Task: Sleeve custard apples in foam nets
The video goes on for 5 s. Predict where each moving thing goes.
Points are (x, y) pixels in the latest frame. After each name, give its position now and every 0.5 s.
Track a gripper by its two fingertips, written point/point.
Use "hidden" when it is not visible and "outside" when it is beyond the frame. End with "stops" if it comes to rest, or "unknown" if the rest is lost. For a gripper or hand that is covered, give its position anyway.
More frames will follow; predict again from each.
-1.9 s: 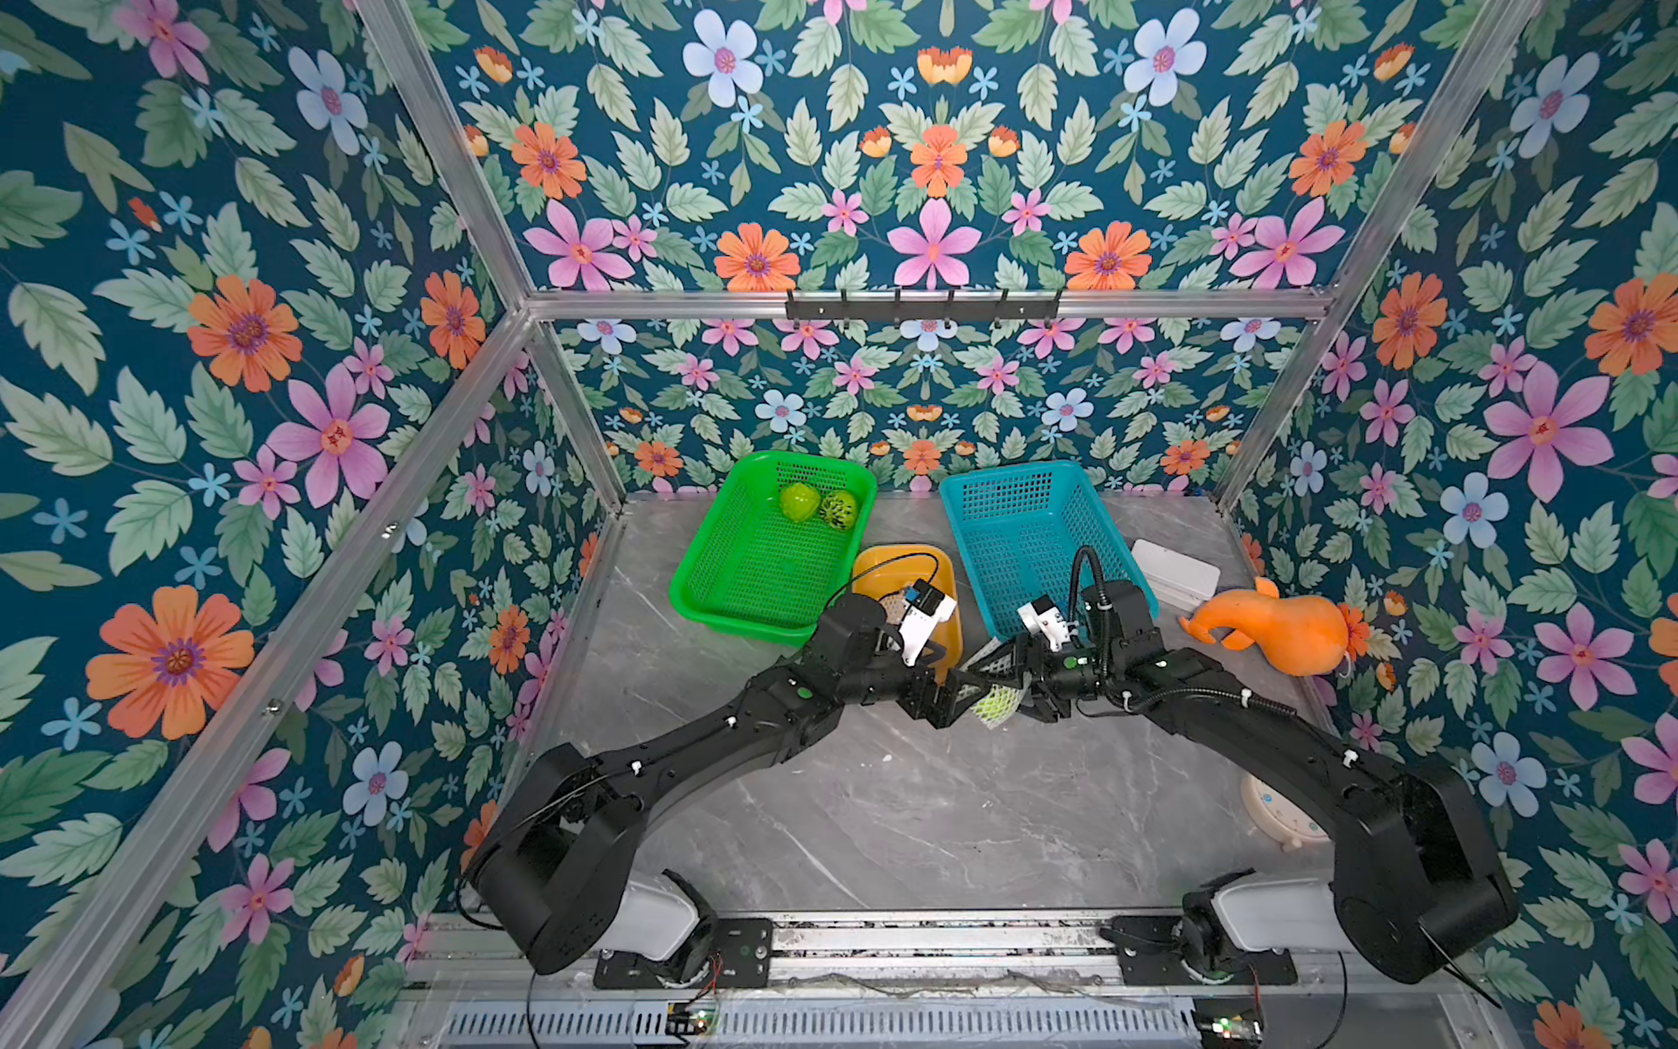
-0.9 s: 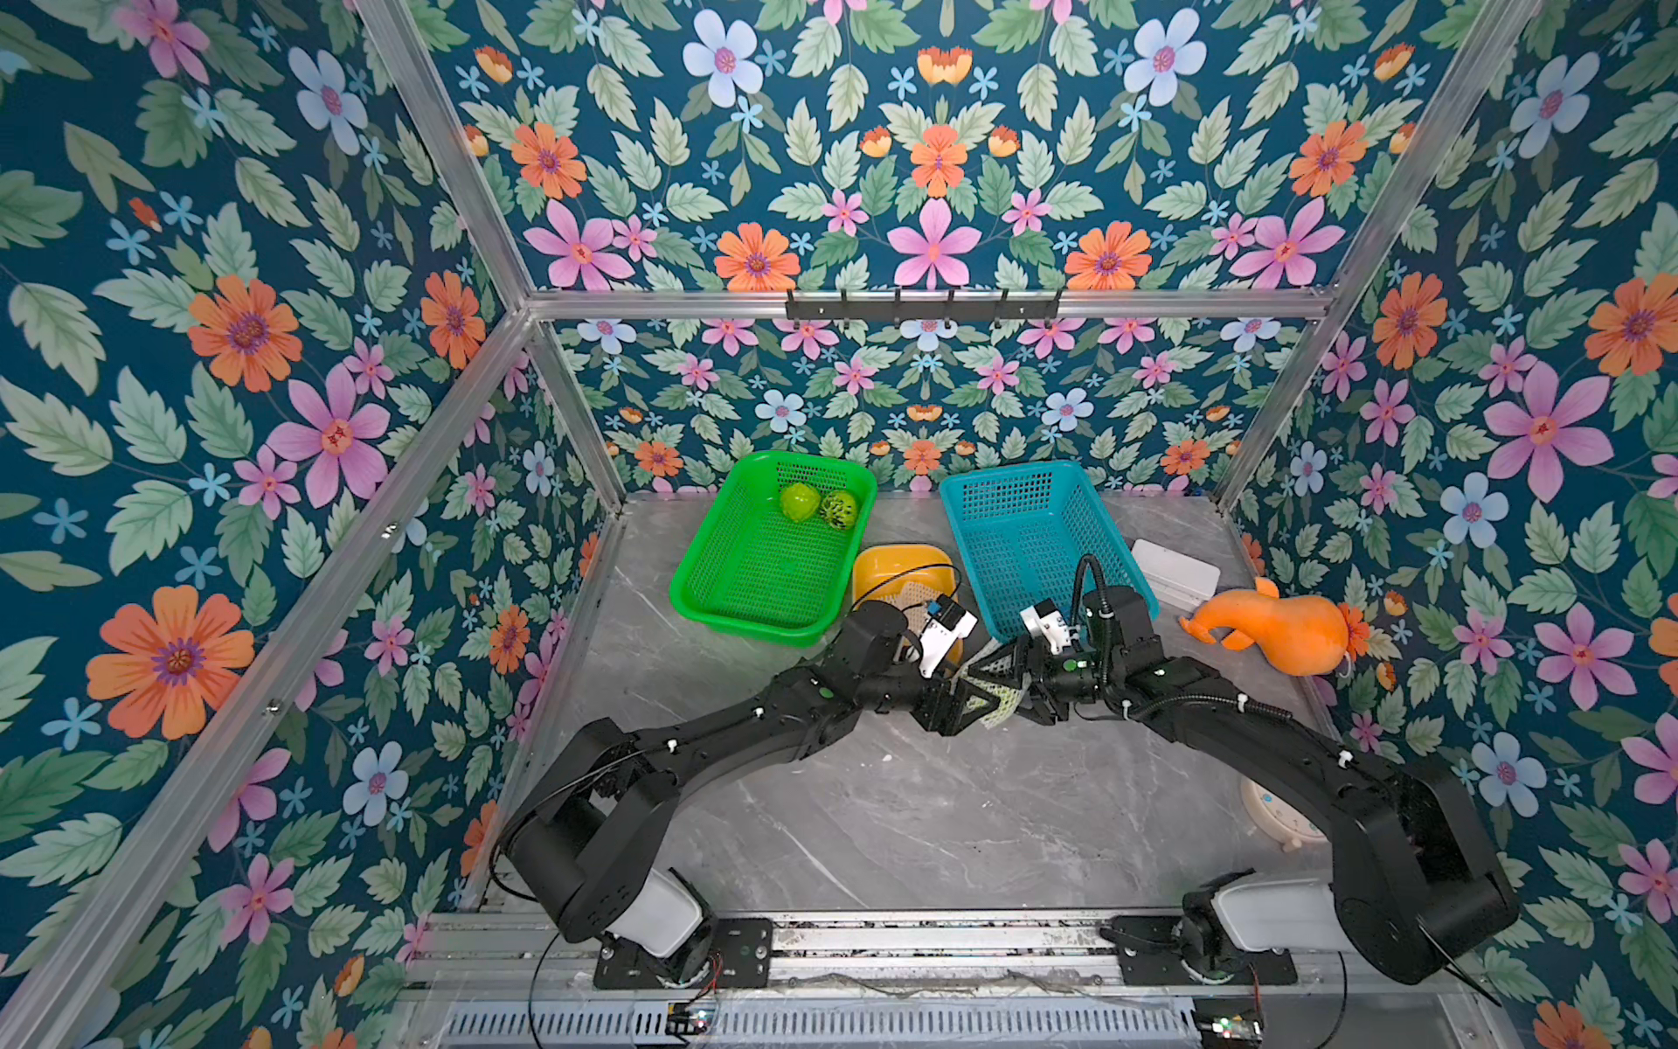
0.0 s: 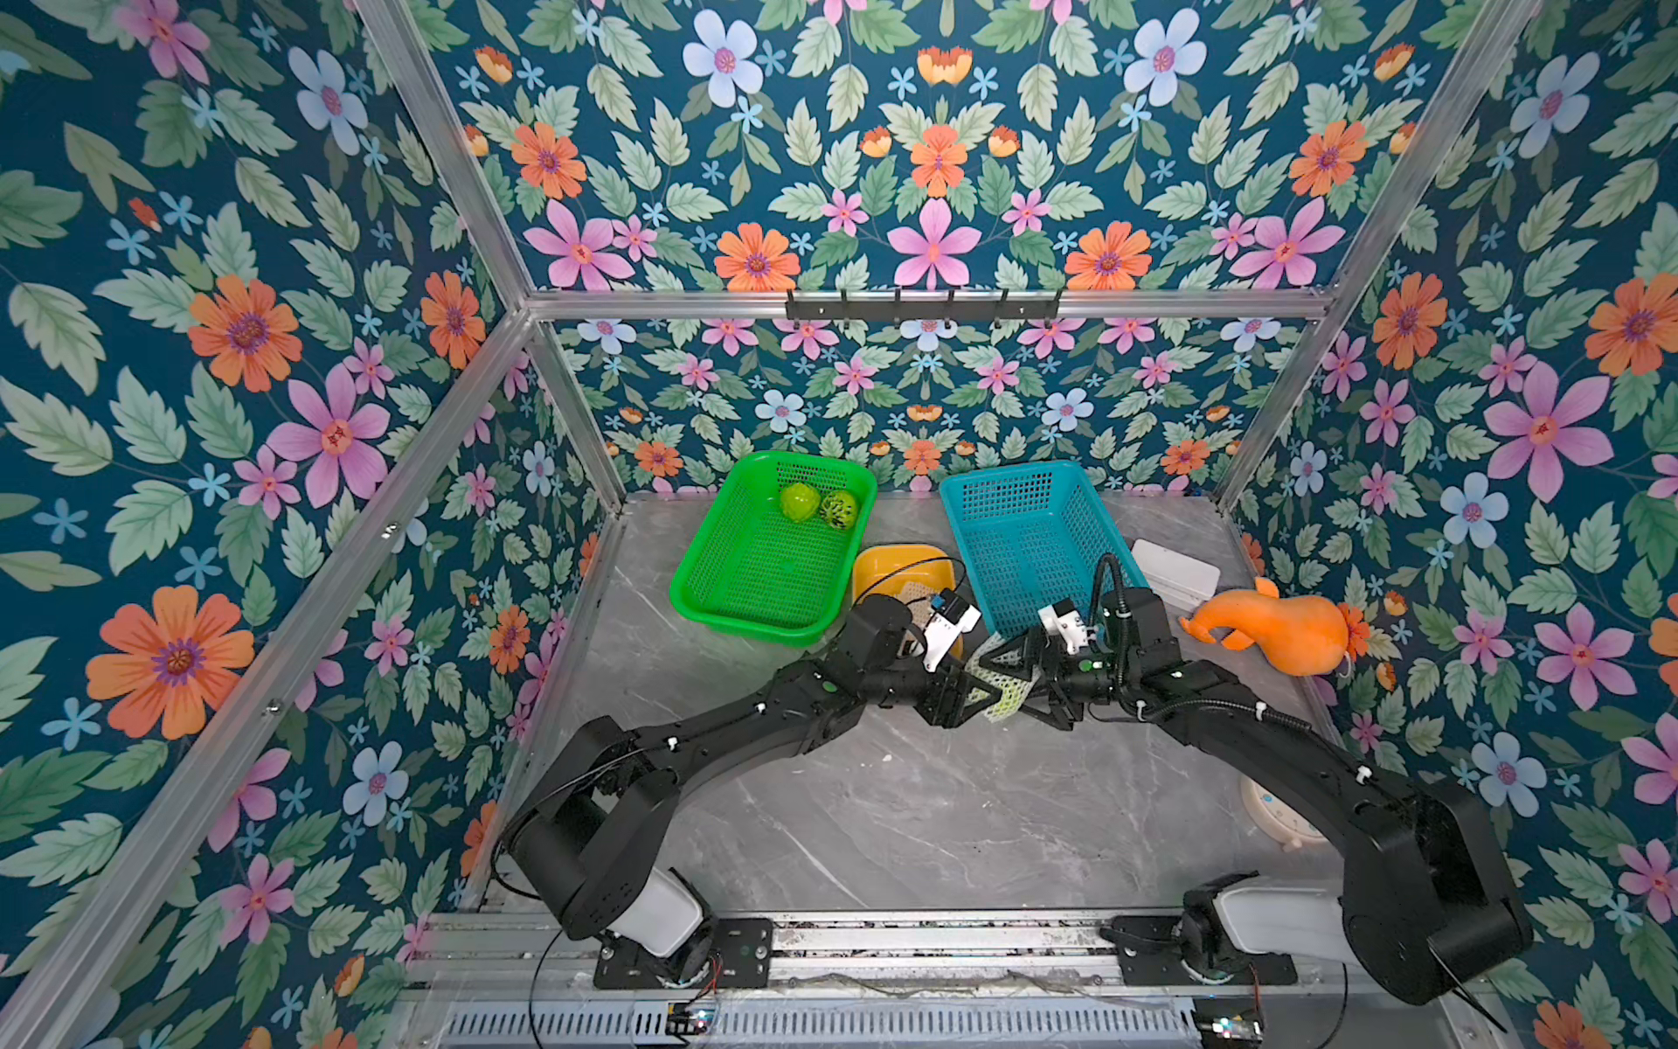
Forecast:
custard apple in foam net: (1002, 684) (1017, 640) (1049, 574) (1038, 580) (1035, 604) stops
robot's left gripper: (974, 673)/(1000, 695) (991, 634)/(1019, 654) (1027, 566)/(1057, 580) (1015, 574)/(1046, 584) (1010, 596)/(1044, 614) (1000, 587)/(1050, 614) (988, 574)/(1042, 600) (874, 529)/(934, 541) (779, 563)/(839, 560) (759, 517)/(813, 505) (773, 502)/(820, 490)
robot's right gripper: (981, 660)/(1008, 698) (1058, 627)/(1084, 668) (1081, 643)/(1122, 678) (1080, 649)/(1123, 683) (1072, 645)/(1114, 679) (1073, 644)/(1115, 678) (1077, 630)/(1119, 663) (1084, 601)/(1125, 635) (1029, 591)/(1072, 615) (1004, 587)/(1051, 609) (1012, 600)/(1060, 621)

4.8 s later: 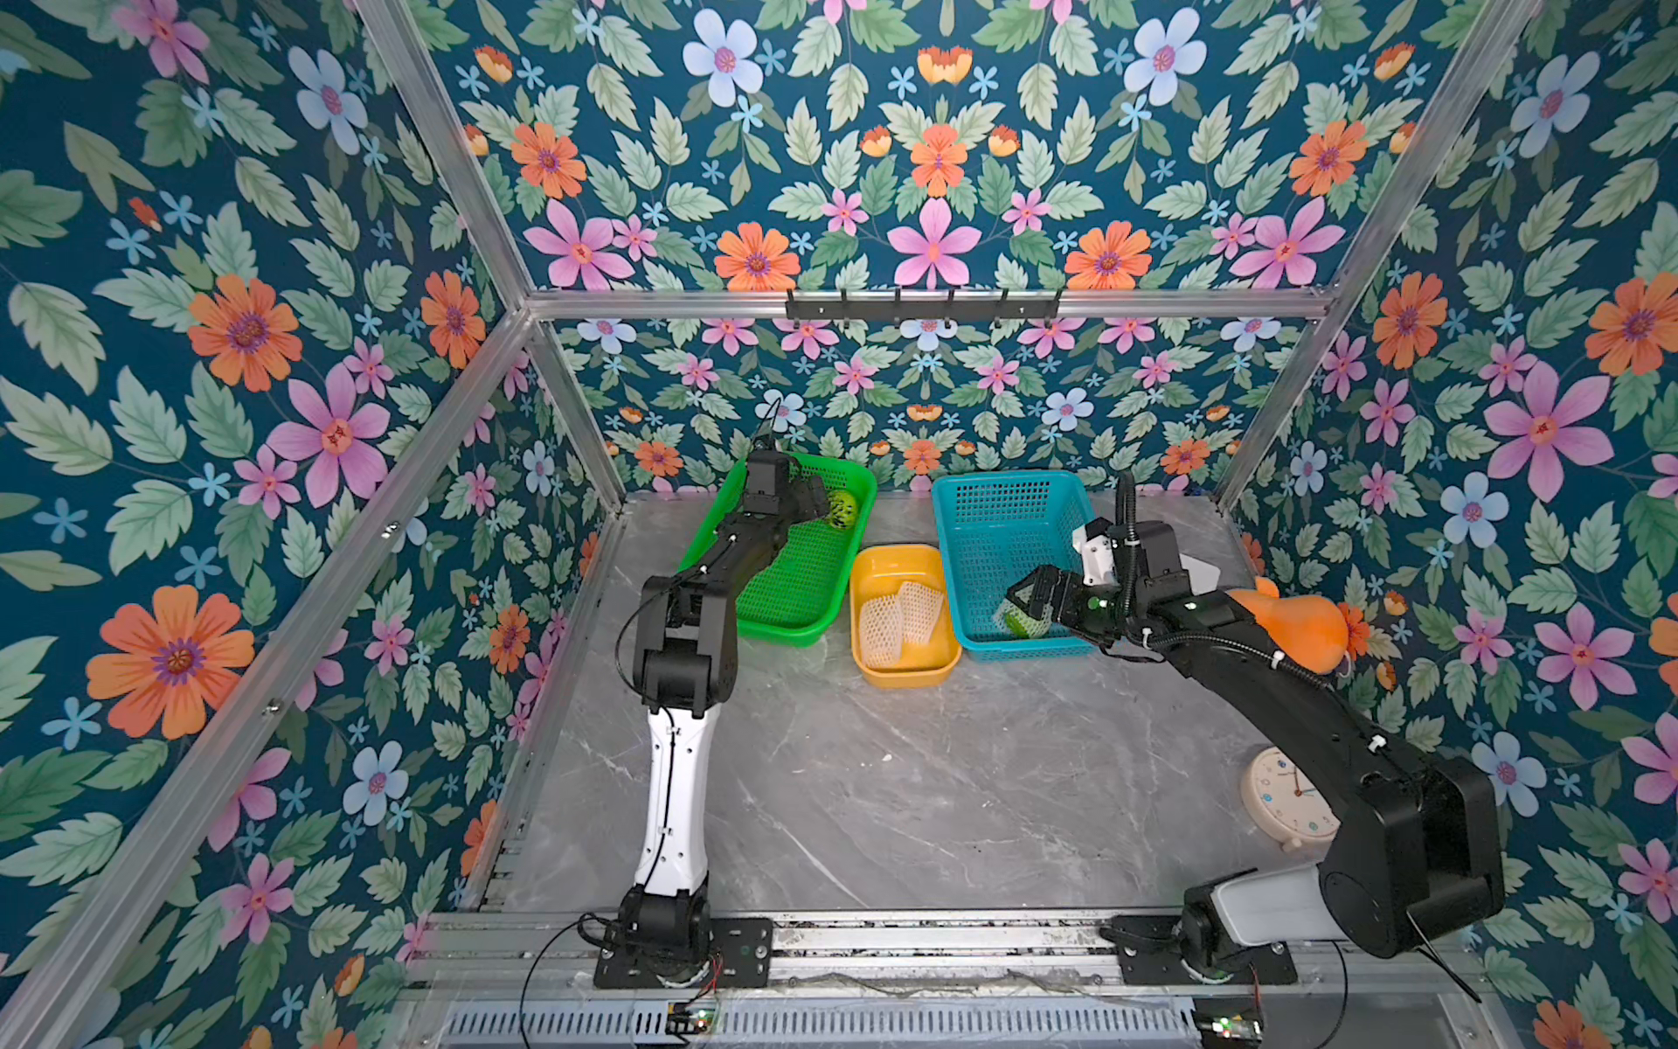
green custard apple: hidden hidden hidden hidden hidden hidden hidden hidden hidden (873, 622) (911, 710)
robot's left gripper: (771, 497)/(819, 485) (775, 517)/(821, 505) (779, 517)/(816, 508) (778, 510)/(810, 502) (771, 498)/(814, 488) (770, 510)/(816, 499) (771, 502)/(806, 494) (766, 495)/(802, 488) (770, 512)/(807, 502) (849, 602)/(887, 602) (896, 723)/(933, 739)
robot's right gripper: (1009, 593)/(1057, 614) (1015, 603)/(1064, 622) (1017, 604)/(1068, 623) (1018, 606)/(1069, 624) (1018, 606)/(1069, 625) (1017, 607)/(1068, 625) (1016, 610)/(1068, 628) (1015, 613)/(1066, 631) (1016, 616)/(1066, 634) (1032, 634)/(1080, 657) (1043, 645)/(1091, 673)

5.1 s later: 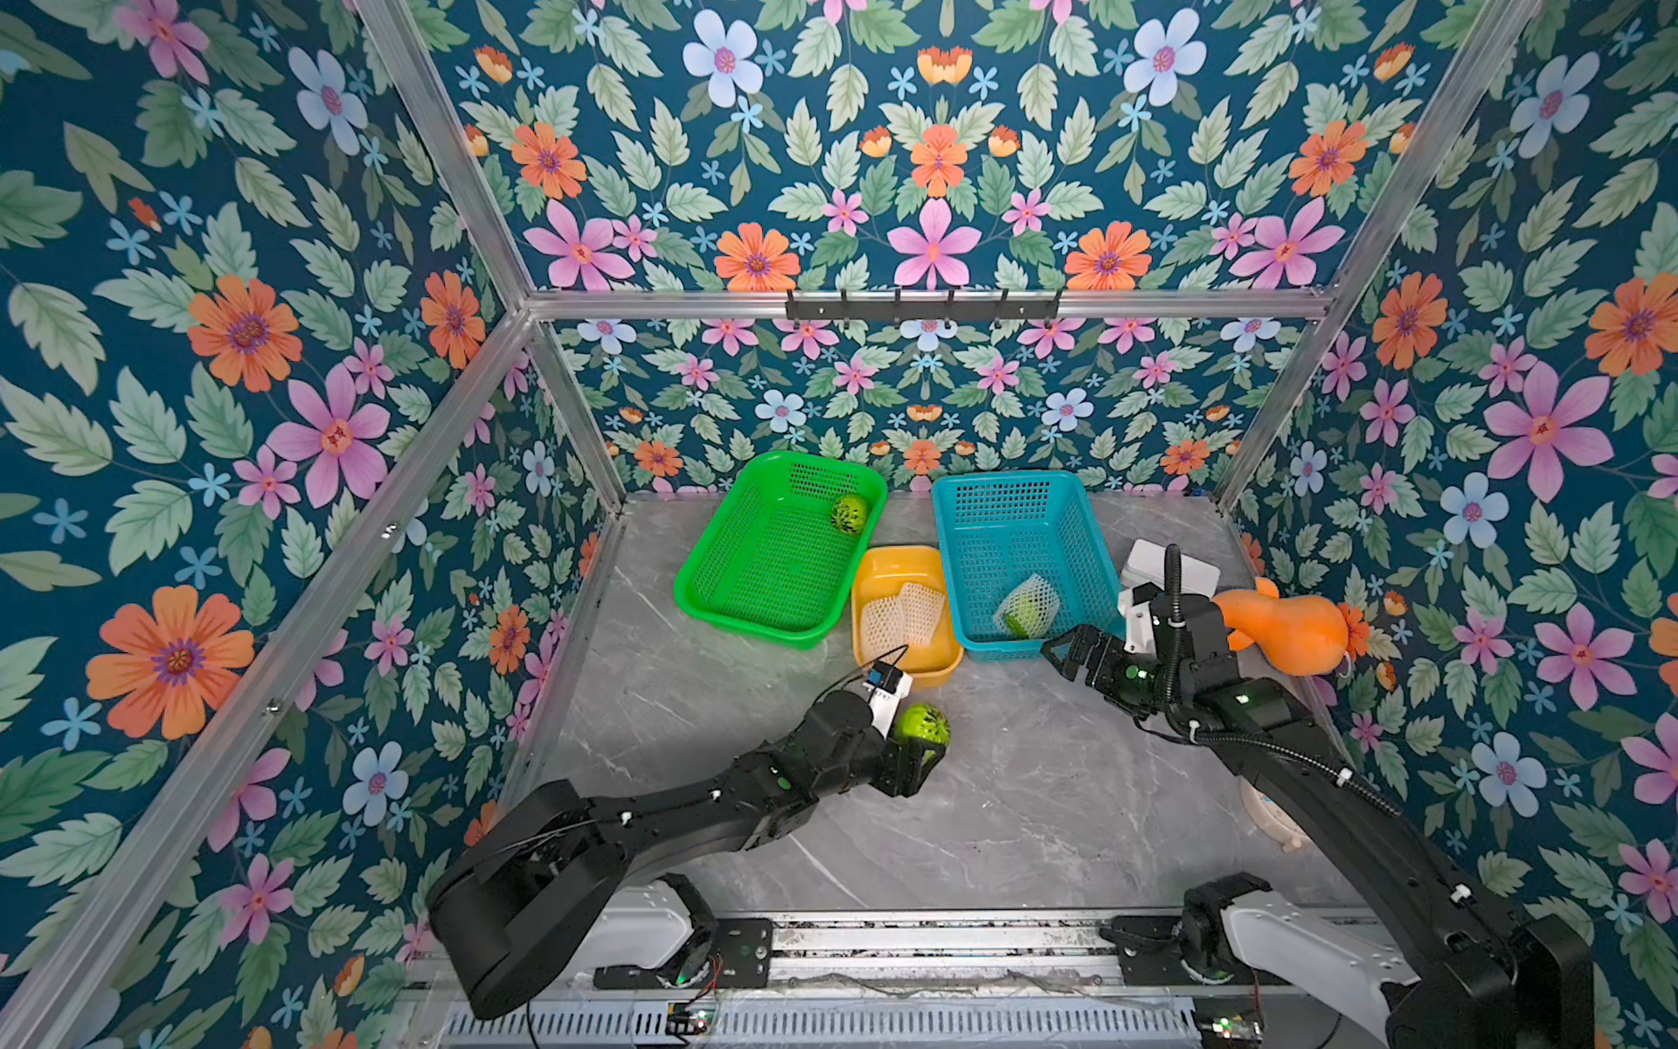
green custard apple: (920, 732) (949, 745) (939, 761) (931, 761) (932, 765) (931, 773) (927, 787) stops
robot's left gripper: (905, 732)/(942, 751) (928, 742)/(967, 766) (913, 751)/(963, 785) (861, 728)/(919, 755) (760, 692)/(823, 685) (772, 661)/(833, 661) (786, 655)/(842, 665) (804, 621)/(859, 641) (786, 643)/(843, 657) (796, 626)/(853, 635) (810, 618)/(866, 626)
robot's right gripper: (1043, 648)/(1090, 676) (1038, 645)/(1085, 674) (1036, 636)/(1083, 663) (980, 631)/(1027, 641) (900, 626)/(941, 628) (879, 625)/(909, 627) (897, 610)/(899, 611) (905, 591)/(909, 592) (881, 617)/(912, 620) (896, 630)/(912, 632) (905, 614)/(906, 614)

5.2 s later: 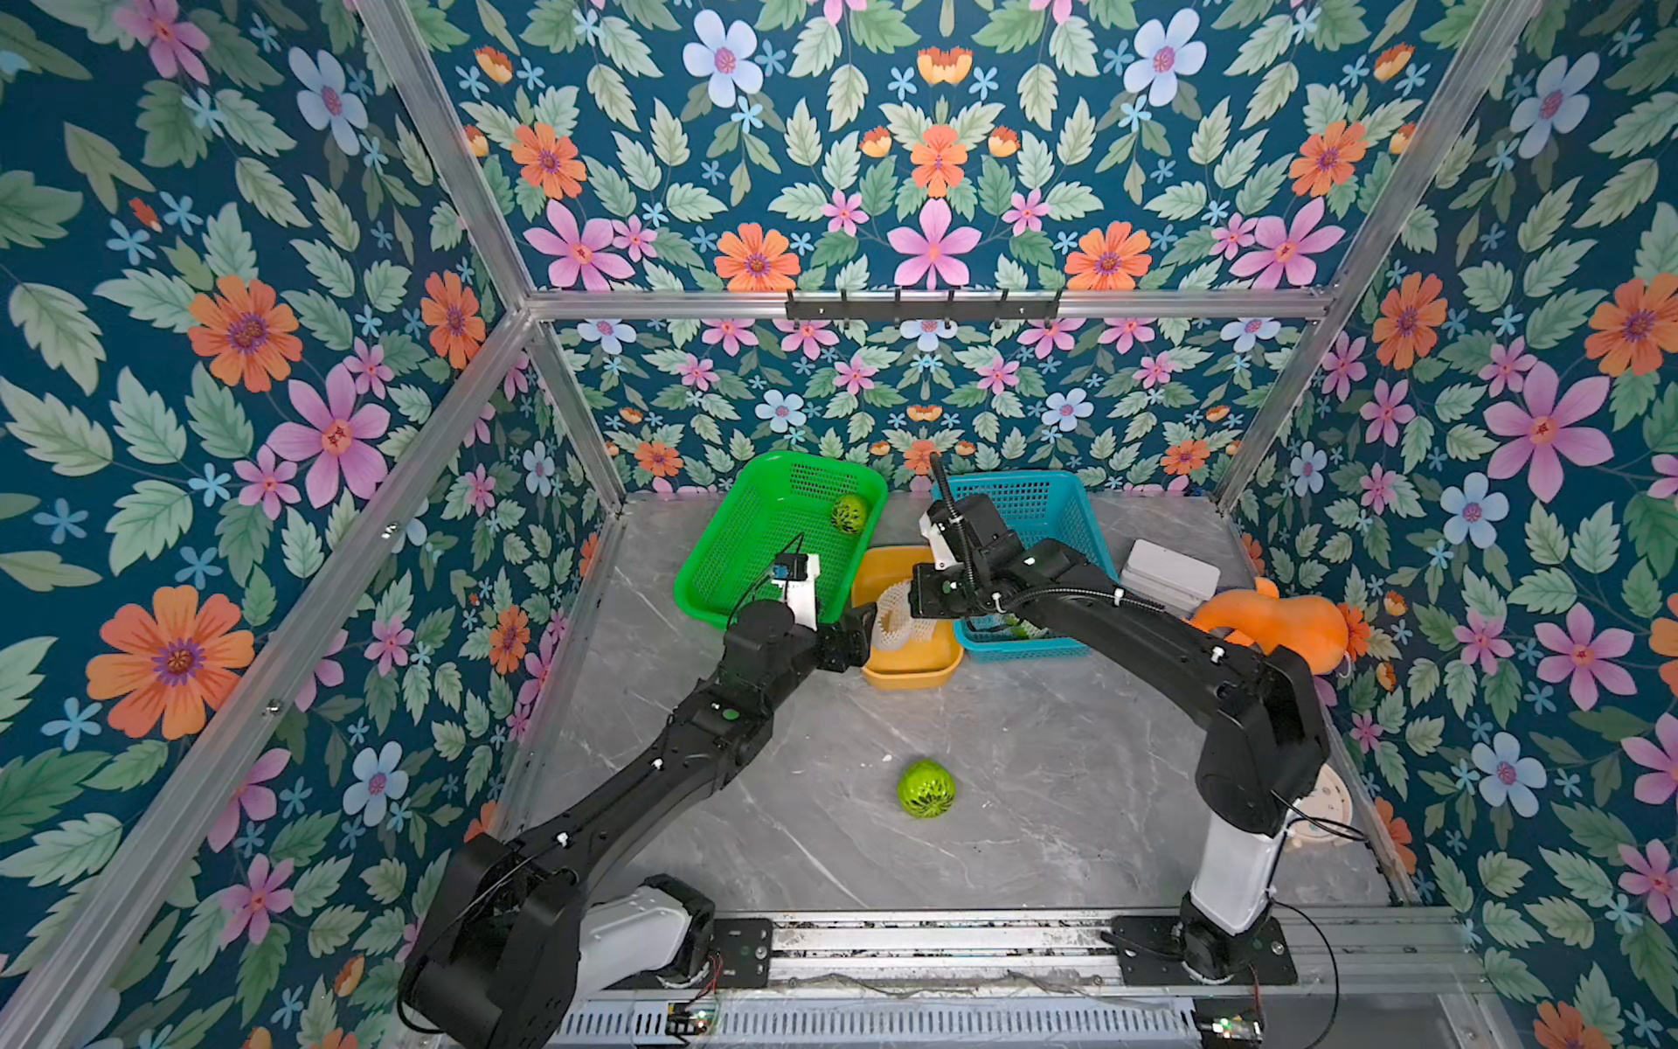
robot's left gripper: (819, 600)/(873, 606) (867, 591)/(909, 598) (879, 601)/(921, 607) (876, 604)/(920, 608) (879, 604)/(922, 608) (854, 592)/(909, 600) (880, 606)/(906, 612) (902, 610)/(927, 617) (907, 611)/(910, 611) (886, 609)/(888, 609) (874, 625)/(876, 626)
robot's right gripper: (912, 597)/(914, 597) (940, 588)/(942, 587) (935, 589)/(937, 589) (937, 602)/(938, 601) (943, 602)/(945, 602) (946, 600)/(947, 600) (945, 596)/(946, 596) (945, 598)/(947, 598) (951, 608)/(953, 608) (954, 608)/(955, 608) (929, 605)/(970, 603)

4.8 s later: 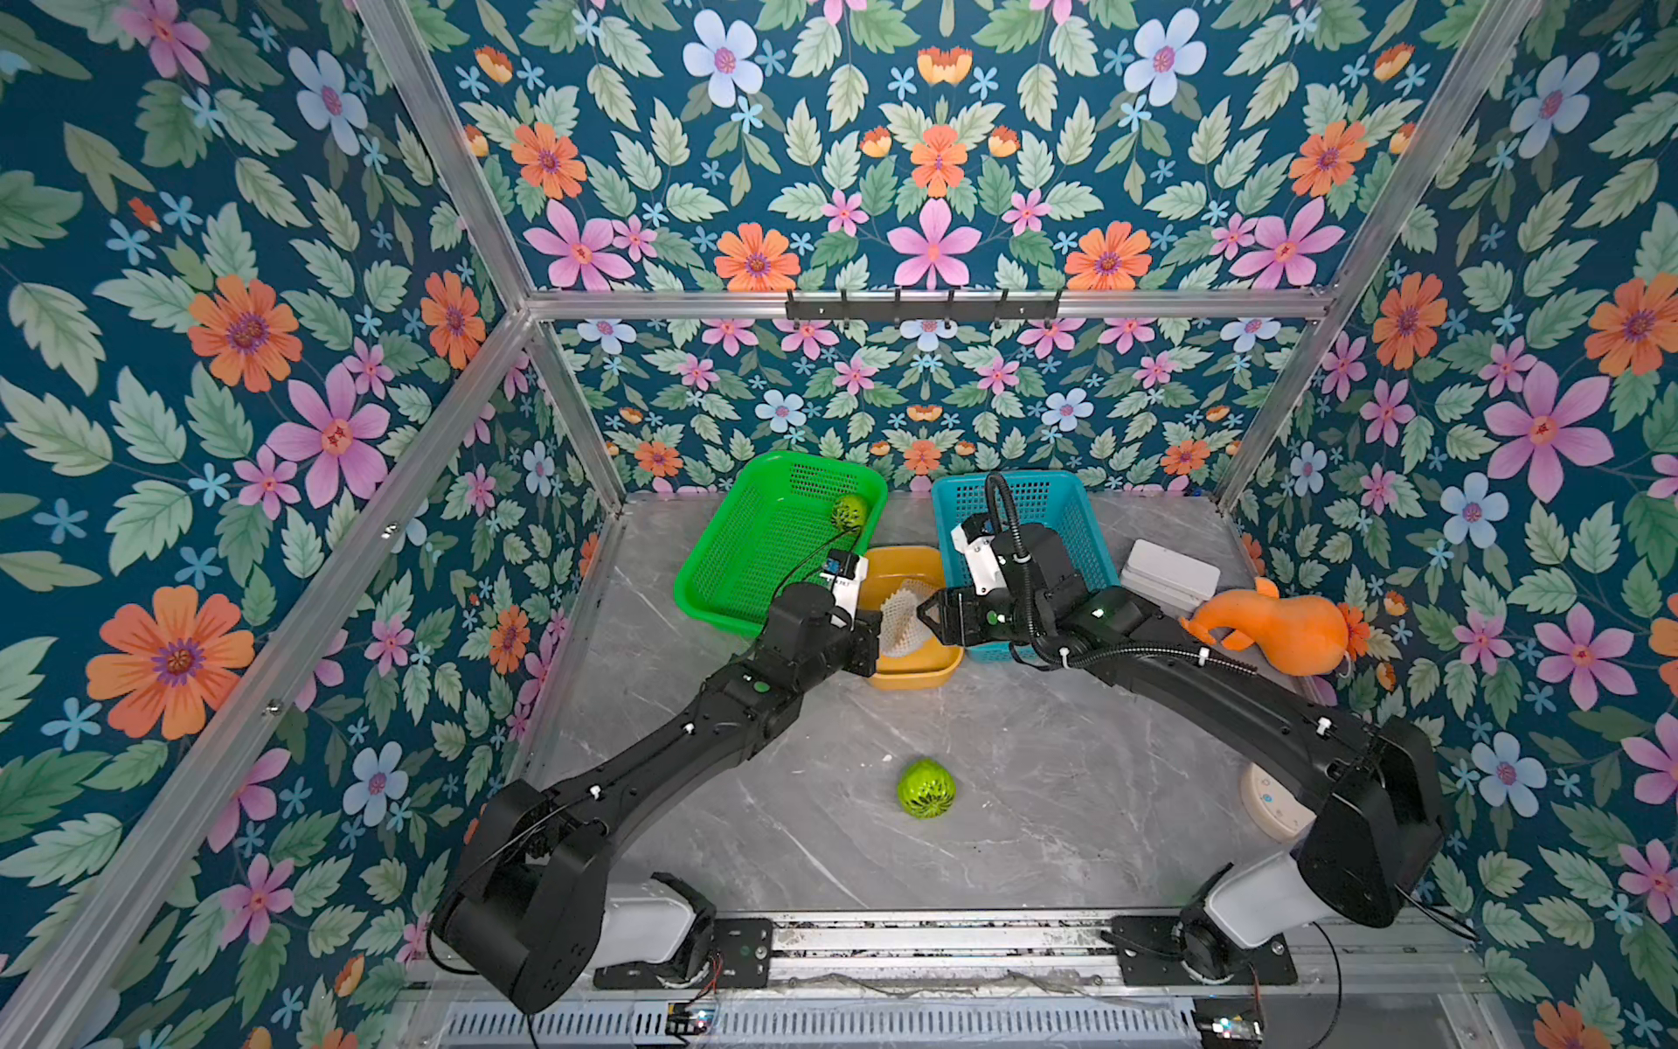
white foam net: (902, 629) (915, 651) (928, 666) (941, 662) (956, 692) (943, 707) (928, 722) (926, 733) (916, 747) (921, 764) (925, 777)
robot's left gripper: (880, 616)/(881, 617) (895, 642)/(897, 643) (913, 651)/(915, 652) (903, 648)/(922, 664) (853, 675)/(911, 703) (835, 711)/(880, 717) (837, 778)/(871, 779) (837, 786)/(869, 784) (838, 787)/(869, 784) (834, 783)/(869, 779) (844, 780)/(880, 776)
robot's right gripper: (921, 610)/(959, 604) (927, 602)/(972, 609) (920, 633)/(954, 646) (947, 633)/(949, 634) (970, 656)/(972, 656) (952, 682)/(954, 681) (926, 709)/(928, 708) (930, 741)/(934, 738) (905, 760)/(912, 754) (899, 786)/(935, 761) (892, 809)/(953, 769)

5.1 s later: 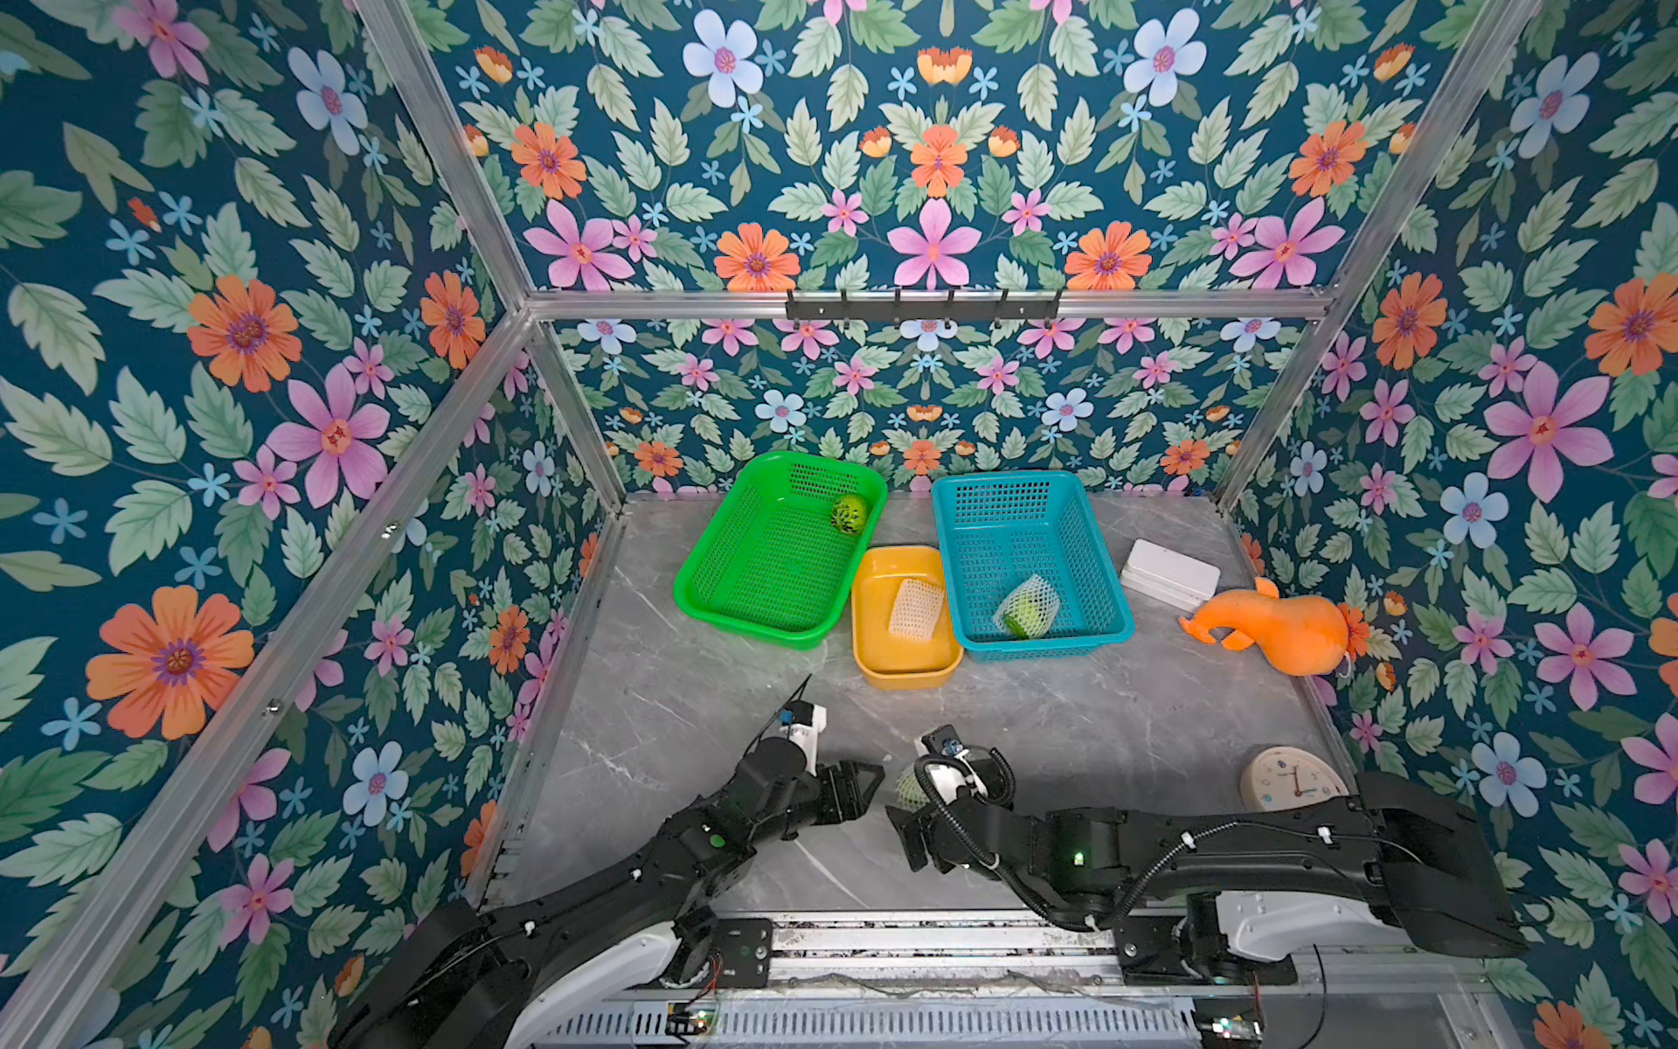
robot's right gripper: (891, 810)/(951, 770) (920, 771)/(981, 742) (1008, 765)/(1040, 766) (968, 795)/(995, 798) (954, 800)/(981, 803) (958, 793)/(986, 797) (982, 760)/(1012, 765) (943, 751)/(972, 755) (938, 755)/(967, 760) (954, 758)/(988, 763) (980, 807)/(1016, 808)

